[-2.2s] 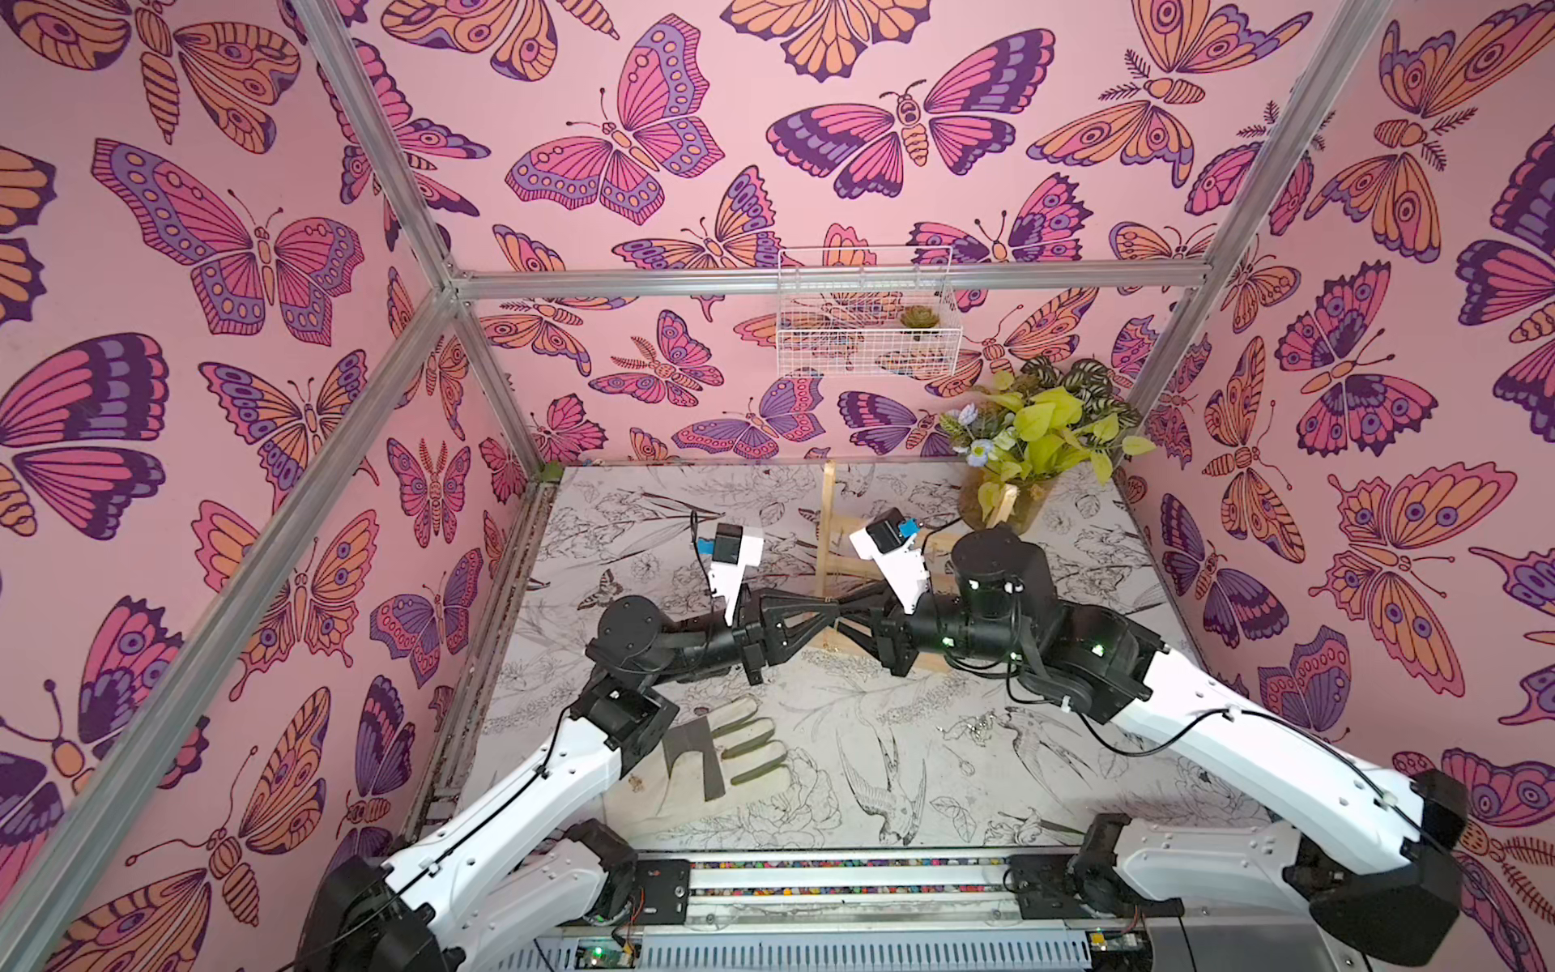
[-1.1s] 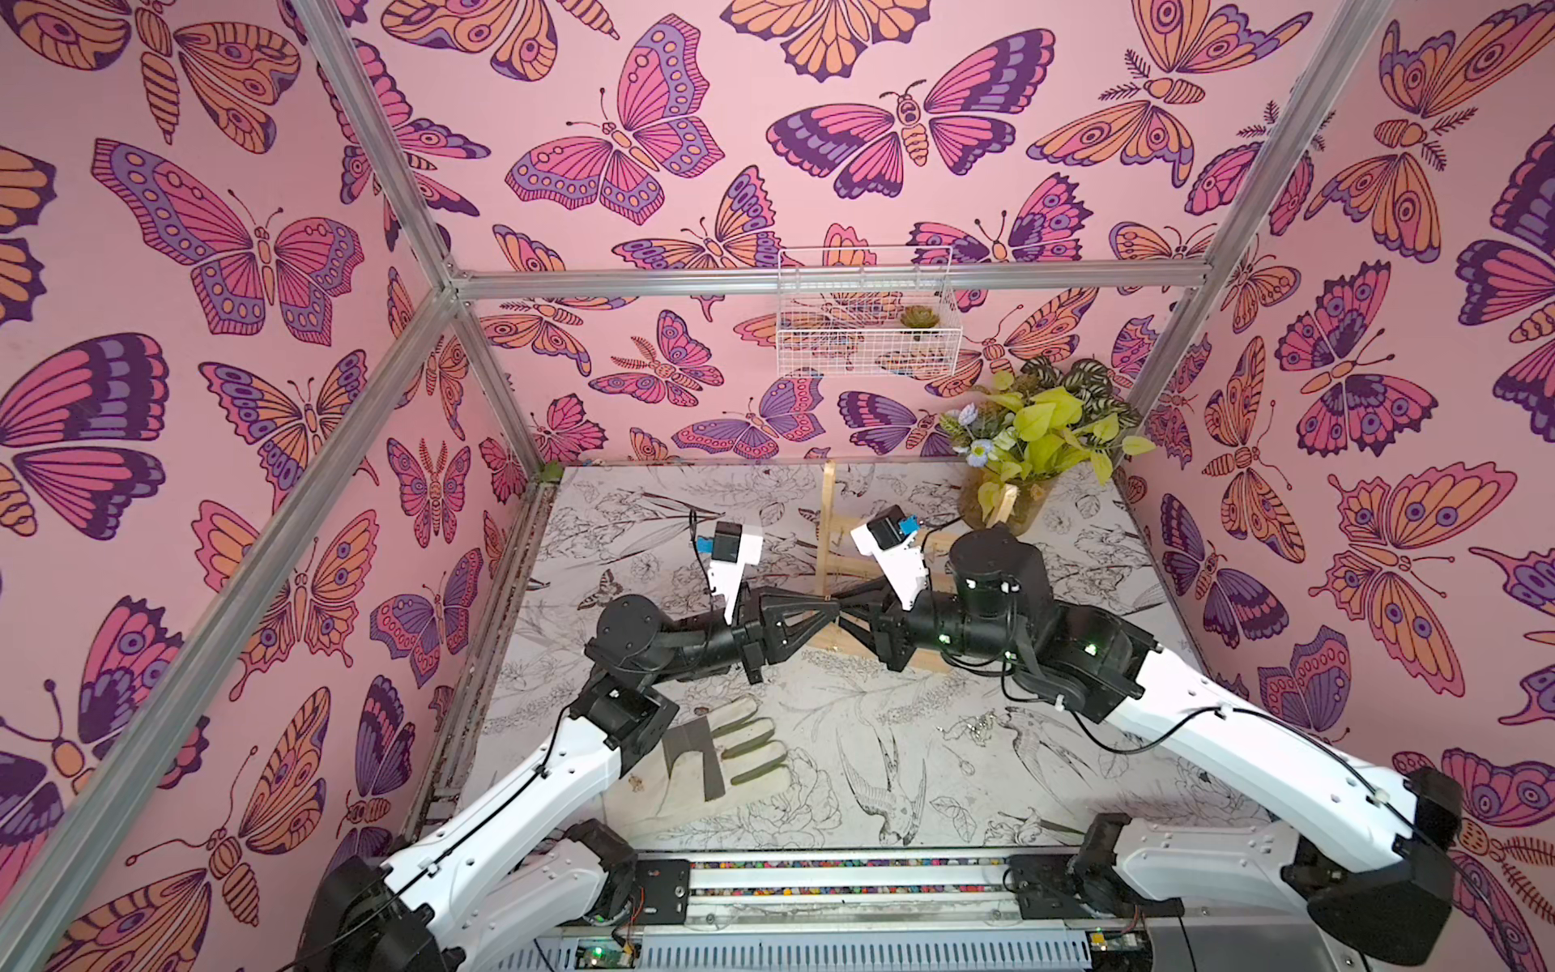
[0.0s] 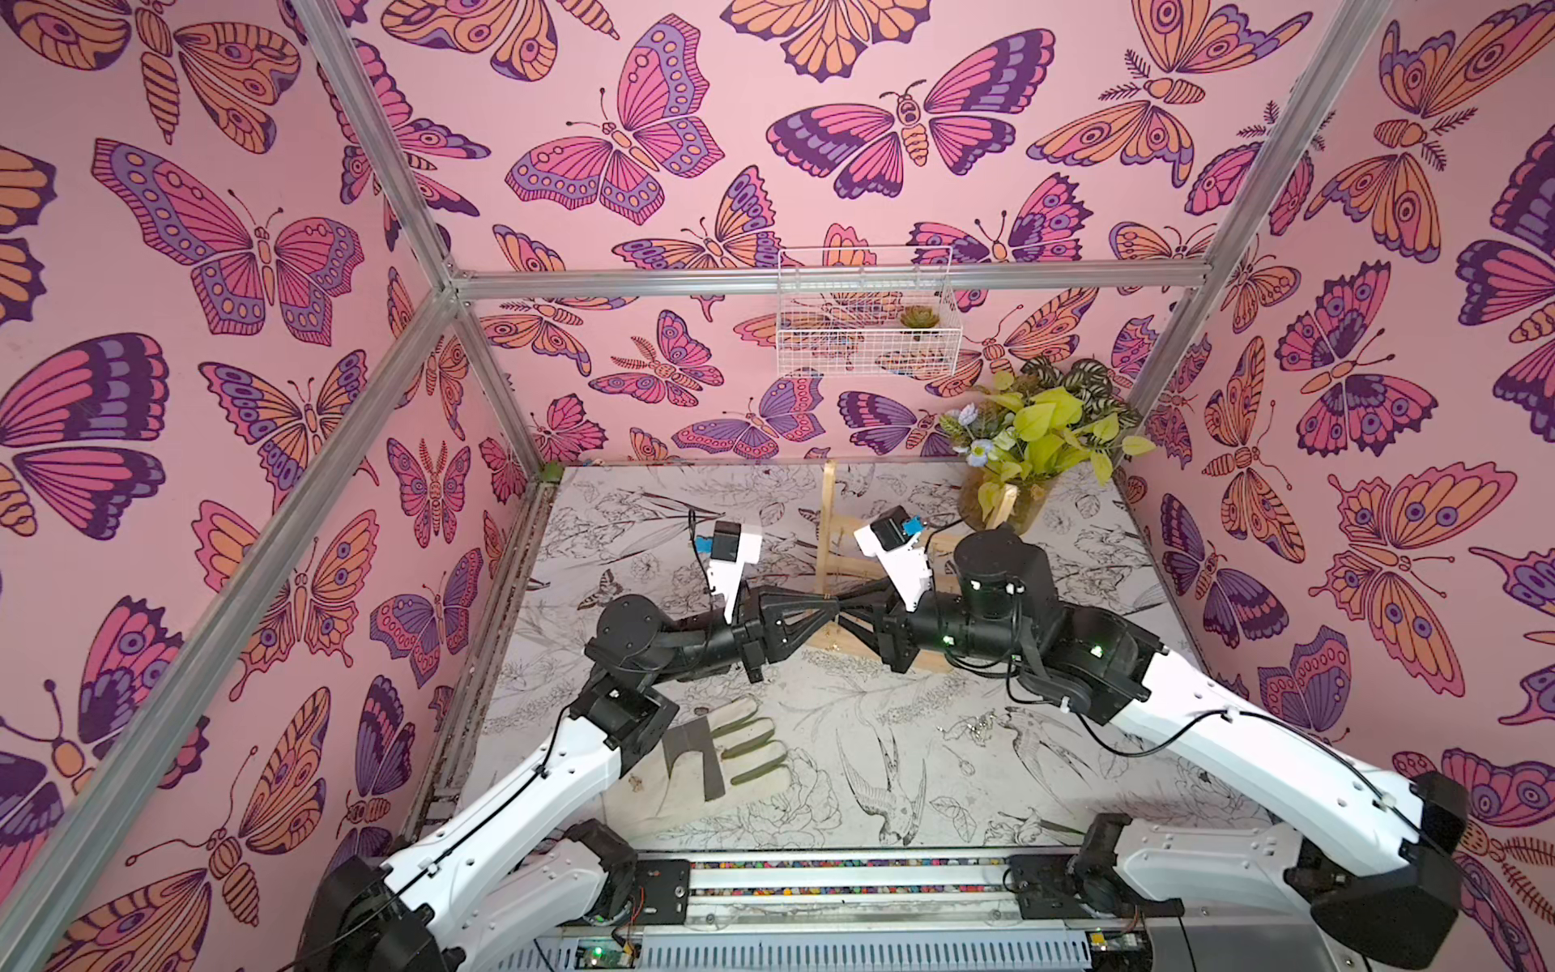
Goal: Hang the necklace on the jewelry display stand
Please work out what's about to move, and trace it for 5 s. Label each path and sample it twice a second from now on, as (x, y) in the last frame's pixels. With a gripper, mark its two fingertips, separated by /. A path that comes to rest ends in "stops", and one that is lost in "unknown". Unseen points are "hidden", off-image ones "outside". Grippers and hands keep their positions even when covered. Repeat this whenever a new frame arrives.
thin chain necklace: (836, 625) (836, 625) (836, 625) (836, 625) (836, 623) (836, 620) (837, 614) (838, 612) (837, 610) (845, 597) (870, 577)
robot's left gripper: (837, 604)/(837, 604) (837, 602)/(837, 603) (837, 602)/(837, 603) (837, 601)/(837, 602) (837, 601)/(837, 601) (836, 596)/(836, 596) (835, 596)/(835, 596) (834, 595)/(835, 596) (834, 595)/(835, 596) (829, 577)/(830, 577) (855, 556)/(855, 556)
robot's right gripper: (827, 610)/(834, 603) (828, 611)/(835, 604) (824, 609)/(831, 601) (816, 607)/(824, 599) (811, 608)/(816, 602) (828, 596)/(828, 596) (843, 582)/(843, 582) (846, 577)/(846, 577) (841, 578)/(841, 577) (856, 565)/(856, 565) (896, 534)/(896, 534)

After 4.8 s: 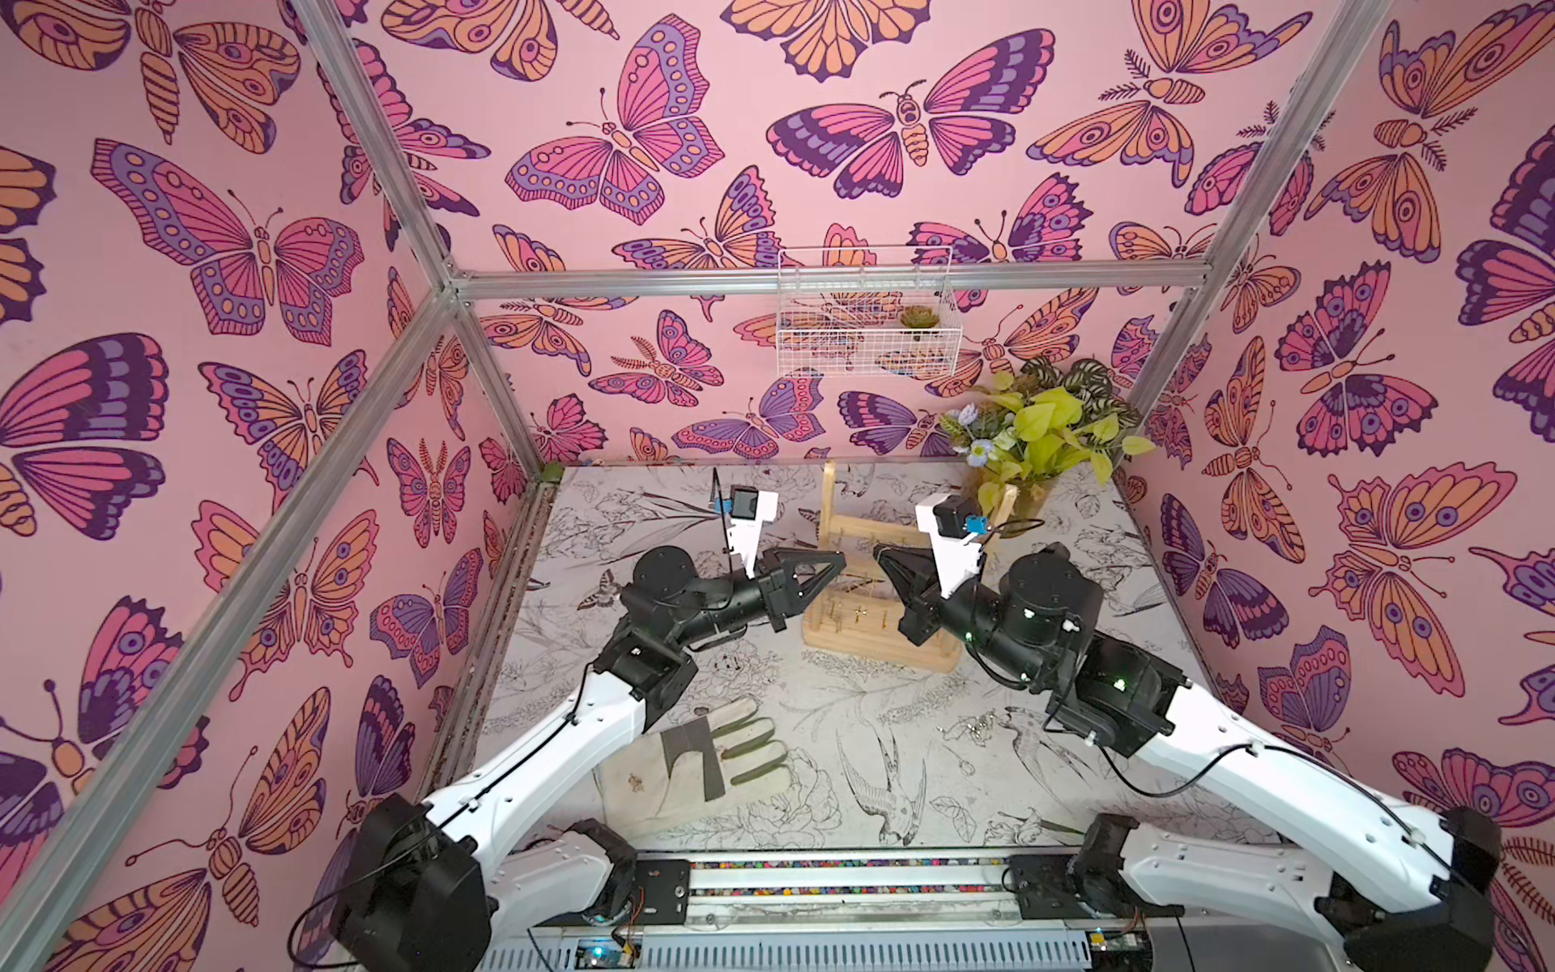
thin chain necklace: (858, 581) (889, 571) (898, 569) (901, 561) (901, 554) (900, 551) (898, 551) (895, 558) (890, 571) (888, 586) (894, 603)
robot's left gripper: (845, 559)/(845, 560) (873, 562)/(873, 563) (881, 550)/(882, 550) (882, 542)/(882, 542) (881, 535)/(881, 535) (879, 529)/(879, 529) (878, 525)/(878, 525) (875, 543)/(875, 543) (872, 554)/(872, 554) (871, 575)/(871, 575) (879, 588)/(879, 588)
robot's right gripper: (875, 550)/(876, 550) (917, 524)/(917, 523) (926, 524)/(926, 524) (931, 514)/(931, 514) (929, 510)/(929, 510) (930, 511)/(930, 511) (925, 512)/(926, 512) (921, 524)/(921, 524) (920, 539)/(921, 539) (911, 562)/(916, 560) (914, 593)/(926, 587)

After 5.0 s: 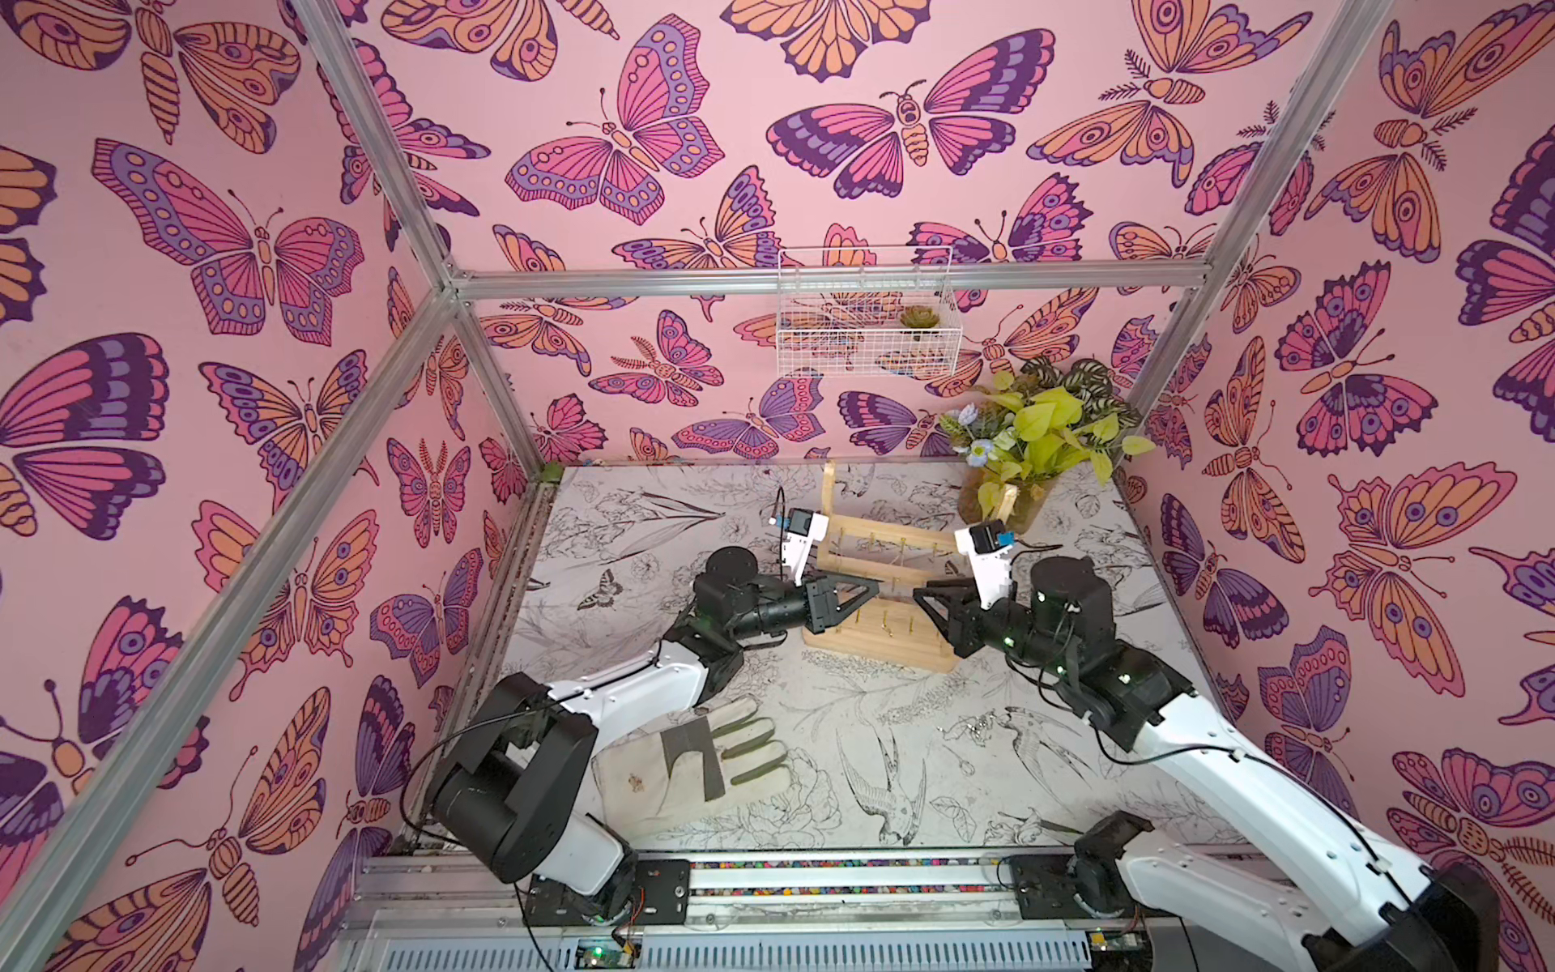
robot's left gripper: (879, 588)/(879, 588) (878, 595)/(878, 595) (878, 597)/(878, 597) (879, 599)/(879, 599) (877, 597)/(878, 597) (873, 595)/(873, 595) (870, 603)/(871, 603) (878, 615)/(878, 615) (869, 609)/(869, 609) (870, 623)/(871, 623) (874, 628)/(874, 628)
robot's right gripper: (914, 593)/(926, 587) (910, 624)/(924, 620) (887, 610)/(904, 607) (879, 597)/(888, 596) (879, 593)/(879, 593) (887, 594)/(887, 594) (887, 601)/(887, 601) (901, 606)/(901, 606) stops

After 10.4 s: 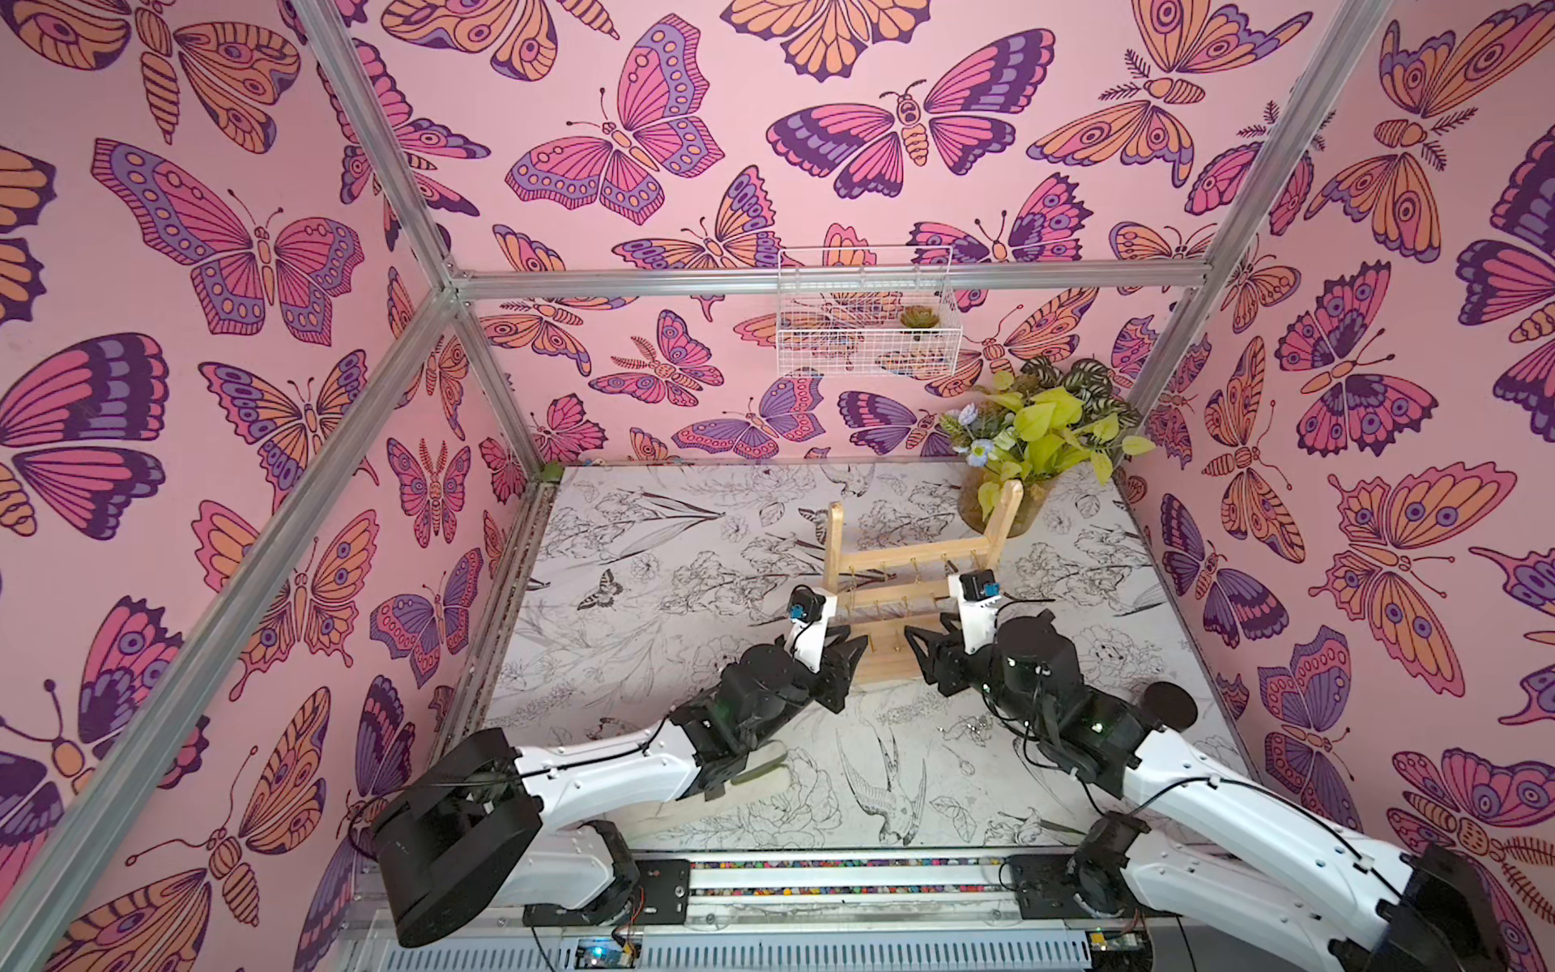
robot's left gripper: (850, 630)/(867, 639) (832, 632)/(849, 641) (805, 630)/(823, 637) (784, 638)/(803, 643) (802, 652)/(821, 656) (811, 651)/(830, 654) (804, 641)/(822, 643) (801, 629)/(818, 630) (802, 619)/(819, 620) (782, 621)/(800, 622) (786, 667)/(805, 669)
robot's right gripper: (906, 630)/(939, 618) (913, 636)/(947, 623) (925, 643)/(963, 629) (976, 646)/(1019, 644) (987, 645)/(1025, 656) (963, 645)/(995, 654) (953, 640)/(983, 648) (942, 623)/(970, 631) (939, 622)/(968, 629) (956, 630)/(991, 639) (984, 689)/(1011, 699)

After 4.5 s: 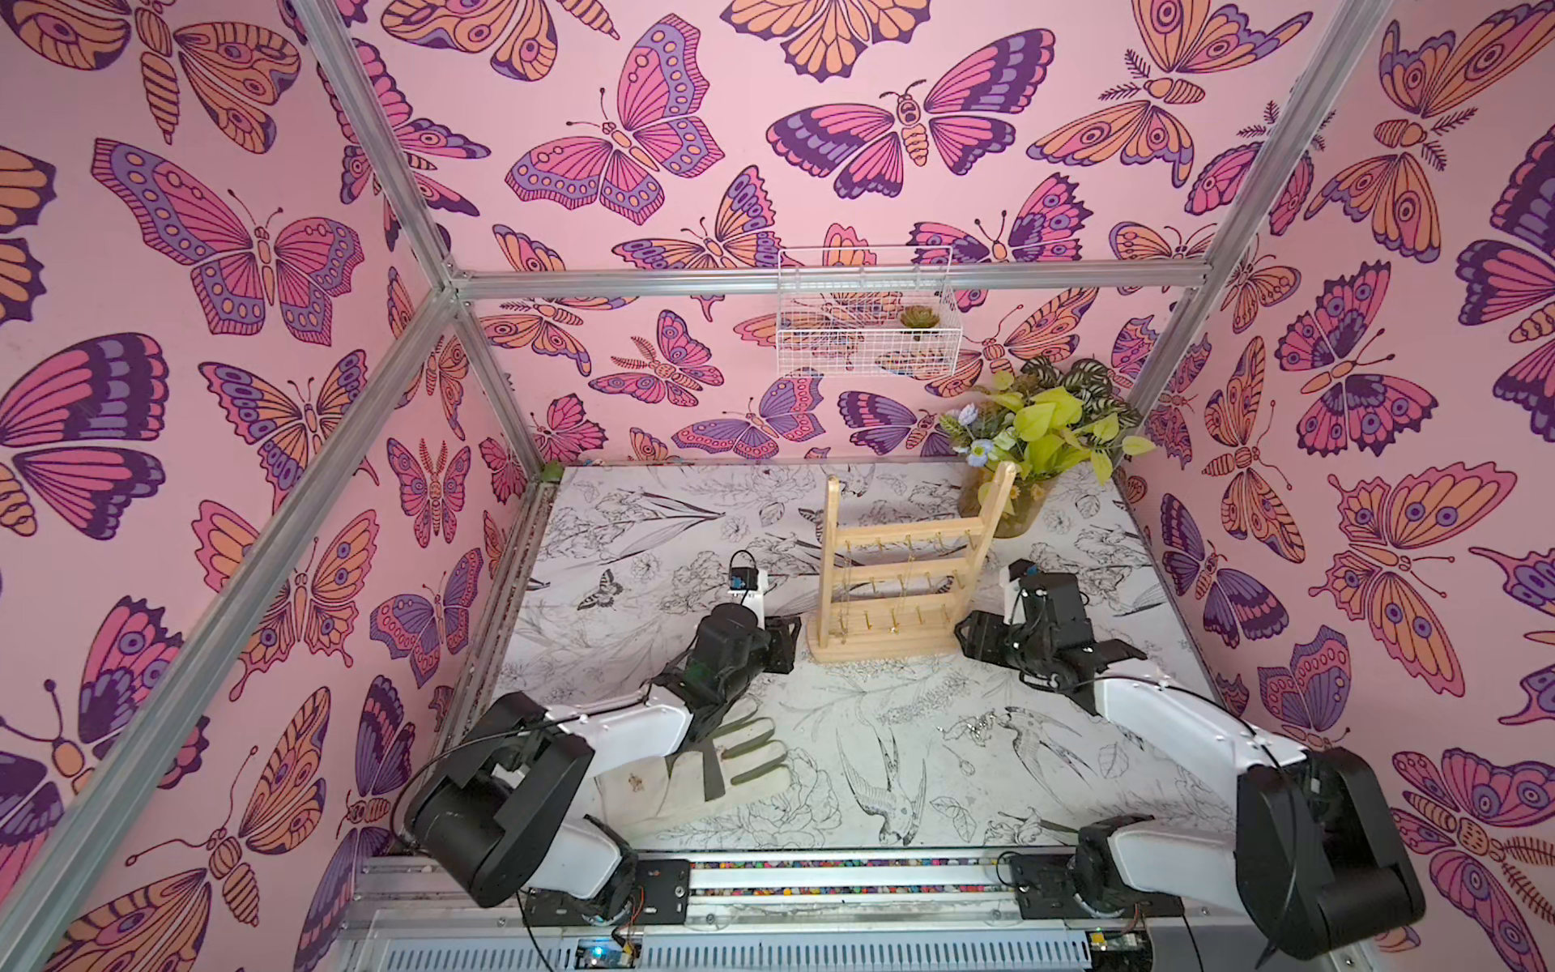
robot's left gripper: (782, 621)/(800, 622) (786, 666)/(805, 669) (785, 698)/(805, 701) stops
robot's right gripper: (956, 630)/(991, 639) (984, 689)/(1011, 699) (991, 715)/(1005, 721) (984, 716)/(1001, 722) (954, 717)/(968, 719) (964, 728)/(977, 731) (969, 725)/(971, 725) (970, 718)/(970, 718) (934, 725)/(948, 727) stops

